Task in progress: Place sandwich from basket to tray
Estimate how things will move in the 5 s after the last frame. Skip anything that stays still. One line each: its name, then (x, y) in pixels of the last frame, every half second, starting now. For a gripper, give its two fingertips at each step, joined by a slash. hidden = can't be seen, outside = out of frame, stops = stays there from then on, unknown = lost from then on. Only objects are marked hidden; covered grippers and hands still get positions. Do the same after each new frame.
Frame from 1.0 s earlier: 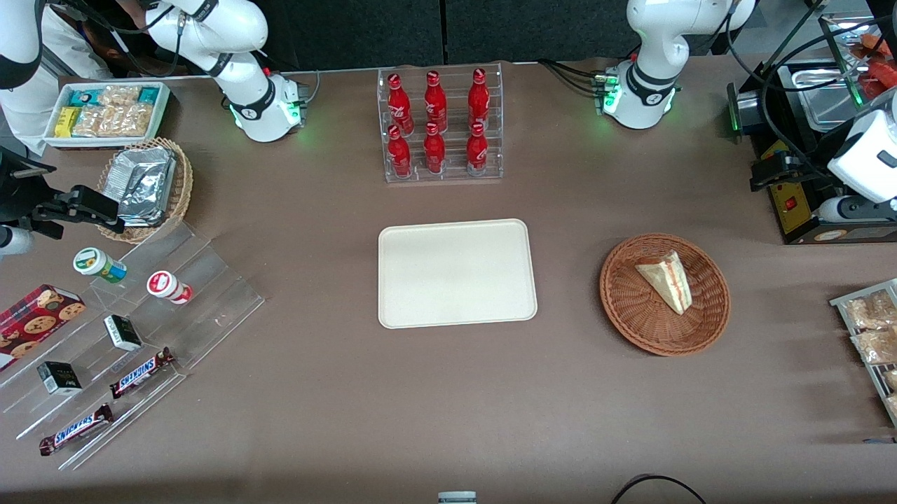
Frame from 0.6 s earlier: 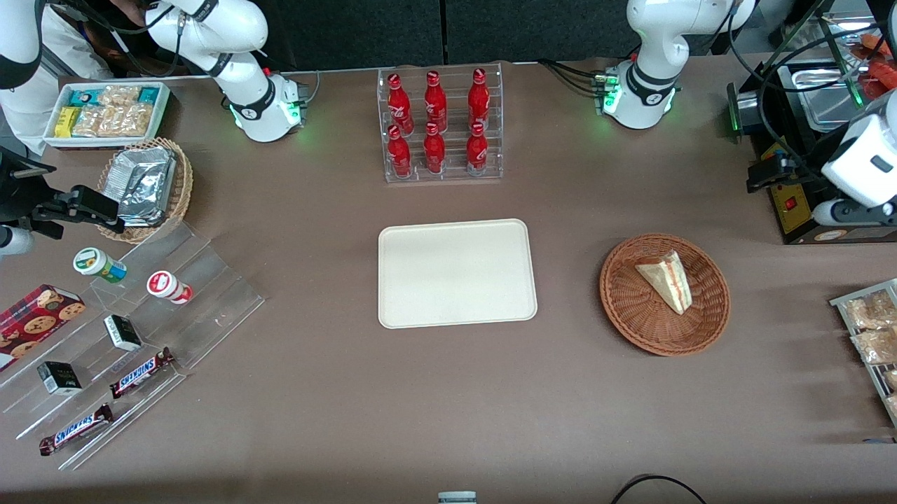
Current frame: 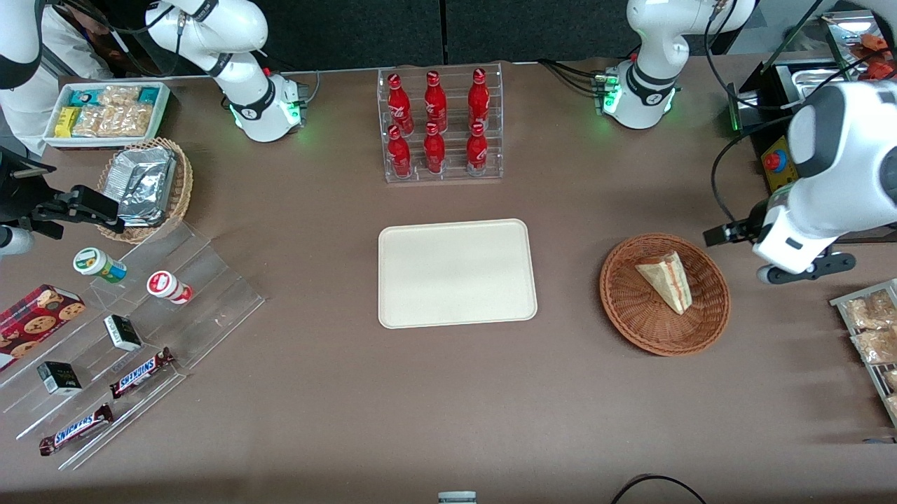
wrapped triangular sandwich: (667, 280) (667, 280) (667, 280) (667, 280) (667, 279) (658, 273) (584, 269) (509, 270) (466, 272) (459, 272) (454, 272)
gripper: (711, 241)/(758, 230) (679, 270)/(711, 247) (664, 274)/(692, 251) (656, 277)/(683, 255) (663, 271)/(671, 264) (661, 255)/(666, 251) (578, 238)/(585, 236) (496, 242)/(502, 241) (459, 253)/(465, 253) (451, 256)/(457, 255) (451, 255)/(456, 254)

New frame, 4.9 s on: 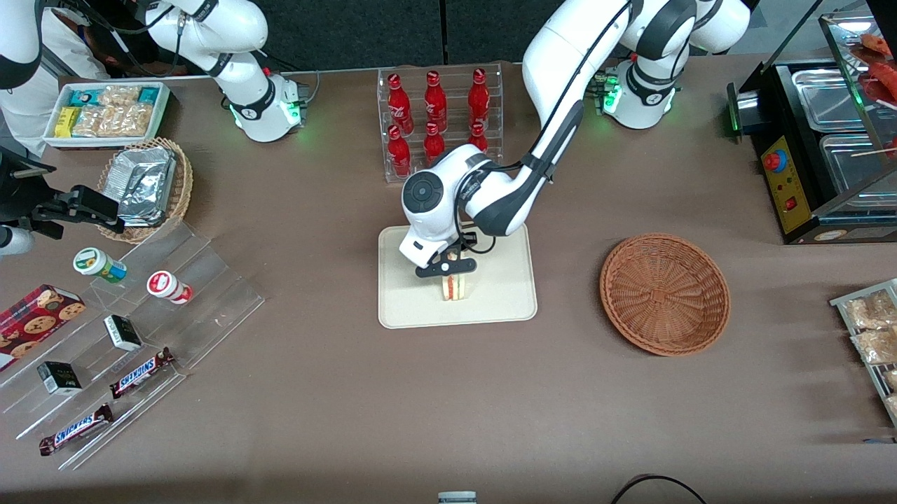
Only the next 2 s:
gripper: (451, 255)/(456, 254) (443, 258)/(462, 254) (450, 254)/(491, 243) (556, 220)/(607, 204) (676, 191)/(734, 180)

